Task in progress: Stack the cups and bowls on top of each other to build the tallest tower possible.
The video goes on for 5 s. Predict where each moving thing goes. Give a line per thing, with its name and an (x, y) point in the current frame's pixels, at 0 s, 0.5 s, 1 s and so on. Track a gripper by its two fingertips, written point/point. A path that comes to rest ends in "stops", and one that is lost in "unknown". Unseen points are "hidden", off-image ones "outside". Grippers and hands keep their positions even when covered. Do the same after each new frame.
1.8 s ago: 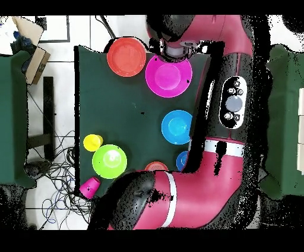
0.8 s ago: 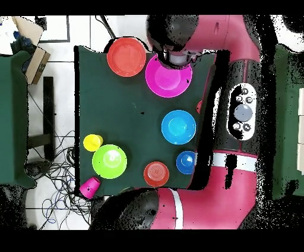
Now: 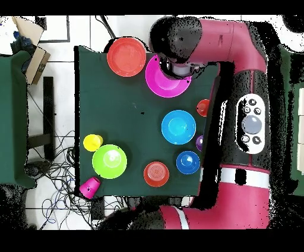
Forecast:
gripper: (177, 68)/(189, 68) (176, 74)/(187, 74) (176, 71)/(188, 71) (178, 69)/(190, 68) (181, 72)/(193, 71) (178, 77)/(189, 76) (173, 79)/(184, 78) (172, 79)/(183, 78) (175, 79)/(186, 78) (172, 80)/(183, 78) (171, 80)/(182, 79)

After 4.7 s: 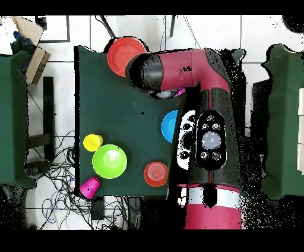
gripper: (171, 80)/(182, 78) (171, 81)/(182, 79) (169, 84)/(180, 83) (168, 86)/(179, 85) (168, 86)/(179, 85) (168, 86)/(179, 85) (168, 86)/(179, 85) (168, 86)/(179, 85) (168, 87)/(179, 85) (168, 88)/(178, 86) (167, 89)/(177, 88)

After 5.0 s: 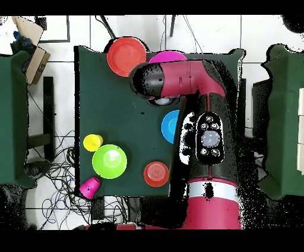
gripper: (167, 89)/(177, 88) (167, 89)/(177, 87) (166, 89)/(176, 87) (165, 89)/(175, 87) (164, 89)/(175, 88) (163, 92)/(173, 90) (159, 95)/(169, 93) (158, 95)/(168, 93) (158, 95)/(168, 93) (157, 95)/(167, 93) (153, 96)/(163, 95)

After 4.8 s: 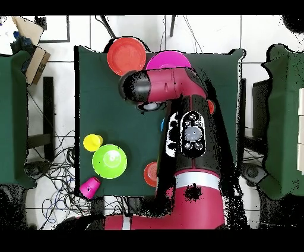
gripper: (154, 96)/(164, 94) (154, 98)/(163, 96) (157, 100)/(167, 99) (159, 101)/(168, 100) (160, 101)/(169, 101) (160, 103)/(170, 103) (160, 103)/(170, 103) (160, 106)/(169, 106) (159, 110)/(168, 110) (159, 112)/(168, 112) (159, 113)/(168, 113)

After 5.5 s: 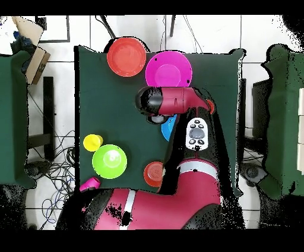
gripper: (161, 113)/(170, 113) (161, 113)/(170, 113) (162, 110)/(171, 110) (161, 110)/(170, 110) (161, 110)/(170, 109) (162, 109)/(170, 109) (162, 109)/(170, 109) (162, 109)/(171, 109) (164, 107)/(173, 107) (165, 105)/(174, 105) (166, 105)/(175, 105)

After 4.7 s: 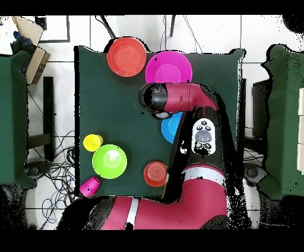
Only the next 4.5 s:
gripper: (165, 105)/(175, 105) (166, 105)/(175, 105) (167, 106)/(176, 106) (166, 107)/(176, 107) (165, 108)/(174, 107) (164, 108)/(173, 107) (165, 109)/(174, 109) (166, 111)/(175, 111) stops

